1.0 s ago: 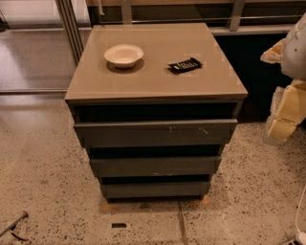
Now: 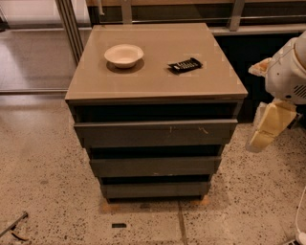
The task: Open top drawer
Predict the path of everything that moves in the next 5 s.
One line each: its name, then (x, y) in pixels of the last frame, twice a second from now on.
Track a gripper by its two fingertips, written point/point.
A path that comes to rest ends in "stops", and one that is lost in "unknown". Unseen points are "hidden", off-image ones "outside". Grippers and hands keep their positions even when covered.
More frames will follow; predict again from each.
robot gripper: (249, 70)/(252, 150) (225, 83)/(224, 155) (206, 95)/(208, 158) (194, 103)/(198, 159) (193, 104)/(197, 159) (192, 106)/(197, 160) (189, 108)/(194, 160) (186, 109)/(190, 159) (182, 112)/(185, 158) (182, 114)/(187, 160) (183, 117)/(188, 162)

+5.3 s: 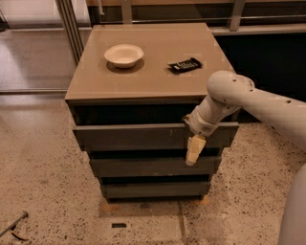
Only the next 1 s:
dark gray drawer: (156, 135) (156, 139) (156, 142)
robot gripper: (184, 118)/(189, 164) (184, 124)/(194, 170) (185, 128)/(196, 179)

